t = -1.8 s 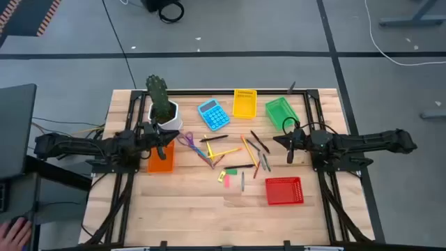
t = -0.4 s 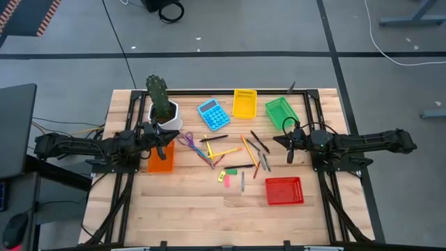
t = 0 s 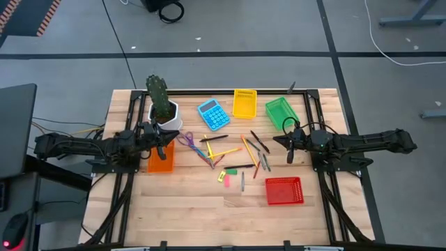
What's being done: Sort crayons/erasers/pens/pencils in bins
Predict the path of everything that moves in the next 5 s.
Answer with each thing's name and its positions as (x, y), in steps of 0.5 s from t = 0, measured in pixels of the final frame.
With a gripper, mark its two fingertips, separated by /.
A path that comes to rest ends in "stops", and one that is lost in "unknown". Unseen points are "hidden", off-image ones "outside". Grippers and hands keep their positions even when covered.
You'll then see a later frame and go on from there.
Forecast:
robot's left gripper: (179, 131)/(179, 132) (179, 131)/(179, 132) (179, 131)/(179, 132) (179, 131)/(179, 132) (179, 131)/(179, 132) (181, 127)/(181, 127) (196, 109)/(196, 110) (195, 89)/(195, 90) (189, 81)/(189, 81) (196, 90)/(196, 91) (203, 101)/(203, 103)
robot's right gripper: (273, 137)/(273, 137) (273, 137)/(273, 137) (273, 137)/(273, 137) (273, 137)/(273, 137) (273, 137)/(273, 137) (273, 137)/(273, 137) (273, 137)/(273, 137) (273, 133)/(273, 133) (277, 122)/(277, 122) (265, 118)/(265, 118) (252, 114)/(252, 114)

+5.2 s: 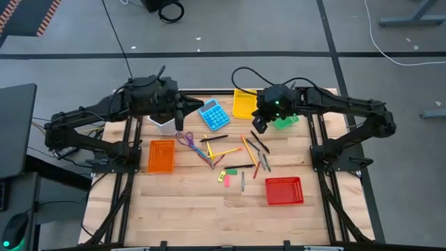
robot's right gripper: (252, 114)/(253, 114) (254, 125)/(256, 123) (255, 135)/(259, 130) (255, 138)/(259, 134) (257, 140)/(260, 136) (261, 144)/(265, 140) stops

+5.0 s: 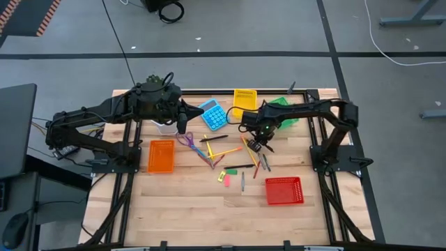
black pen: (263, 142) (268, 123) (279, 110) (283, 108) (282, 112) (281, 116) stops
robot's right gripper: (262, 144)/(263, 142) (267, 121)/(269, 120) (280, 109)/(282, 108) (282, 109)/(283, 107) (281, 112)/(282, 111) (281, 114)/(282, 111) (281, 114)/(283, 111) (262, 136)/(264, 133) (252, 140)/(254, 137) (256, 147)/(259, 145) (266, 161)/(270, 159)

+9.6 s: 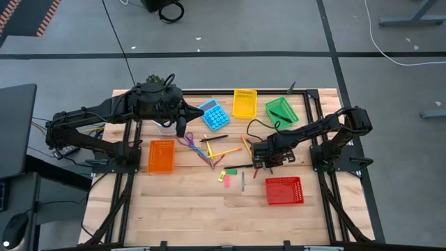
robot's right gripper: (269, 167)/(271, 167) (265, 160)/(267, 159) (278, 173)/(279, 171) (283, 193)/(284, 192) (283, 192)/(284, 191) (282, 193)/(283, 192) (283, 193)/(284, 191) (283, 193)/(284, 191) (284, 196)/(286, 193) (281, 194)/(283, 191) (260, 164)/(264, 162)

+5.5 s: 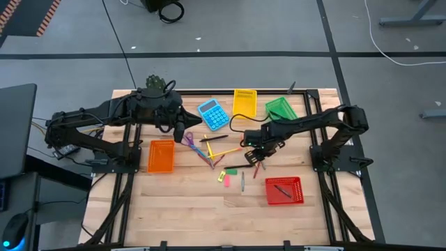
gray crayon: (262, 160) (262, 160) (262, 161) (262, 161) (262, 162) (266, 164) (273, 170) hidden (281, 193) stops
robot's right gripper: (259, 159)/(263, 157) (259, 161)/(262, 159) (259, 160)/(262, 159) (260, 159)/(261, 158) (259, 158)/(260, 157) (265, 161)/(266, 160) (273, 176)/(274, 175) (279, 191)/(280, 189) stops

